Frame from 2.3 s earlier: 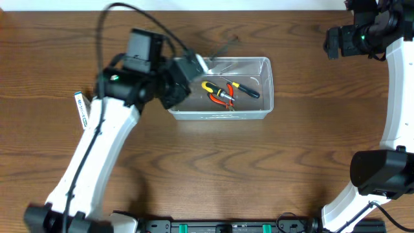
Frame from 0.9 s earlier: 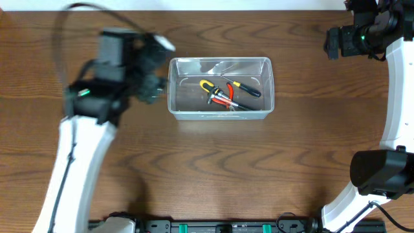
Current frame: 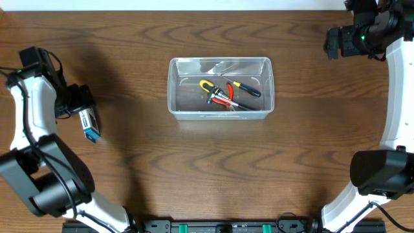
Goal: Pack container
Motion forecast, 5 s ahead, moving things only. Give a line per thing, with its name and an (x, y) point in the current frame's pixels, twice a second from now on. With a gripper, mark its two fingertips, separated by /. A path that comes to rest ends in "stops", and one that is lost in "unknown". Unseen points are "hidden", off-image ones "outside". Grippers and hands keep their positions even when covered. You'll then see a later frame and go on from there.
blue and white box: (87, 116) (87, 116) (87, 116) (87, 116) (87, 116) (87, 116) (93, 108) (103, 91) hidden hidden (206, 103)
robot's left gripper: (60, 117)/(91, 105) (72, 120)/(100, 111) (83, 114)/(112, 109) (82, 116)/(110, 109) (81, 119)/(100, 112) (87, 117)/(95, 114) (90, 118)/(93, 117) (125, 73)/(128, 74) (193, 63)/(194, 67) (205, 89)/(206, 92) (208, 85)/(211, 107)

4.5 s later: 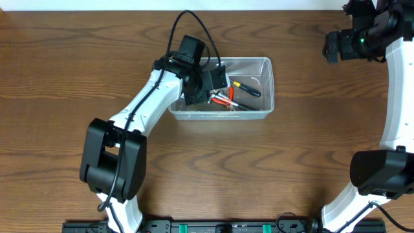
robot's left gripper: (205, 89)/(206, 92) (208, 85)/(211, 107) (209, 72)/(213, 95) (194, 58)/(208, 84) (118, 37)/(154, 52) (63, 63)/(108, 64) (82, 123)/(125, 123) (92, 145)/(132, 148) (97, 160)/(136, 162) stops
robot's right gripper: (324, 52)/(360, 48) (324, 52)/(360, 48) (324, 52)/(360, 48) (324, 53)/(360, 48) (321, 27)/(357, 20) (319, 42)/(357, 38) (299, 117)/(339, 110) (308, 160)/(347, 156) (308, 160)/(348, 156) (324, 165)/(367, 165) (316, 126)/(356, 128)

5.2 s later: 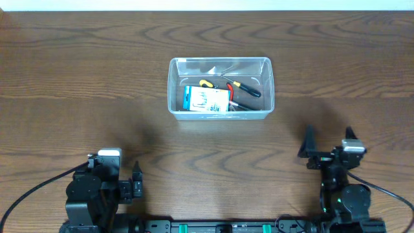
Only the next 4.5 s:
robot's left gripper: (98, 160)/(136, 163) (98, 160)/(136, 163) (98, 160)/(136, 163) (100, 160)/(138, 163) (106, 135)/(145, 140) (113, 125)/(149, 129) (117, 129)/(152, 133) stops
robot's right gripper: (308, 126)/(345, 128) (301, 131)/(336, 130) stops

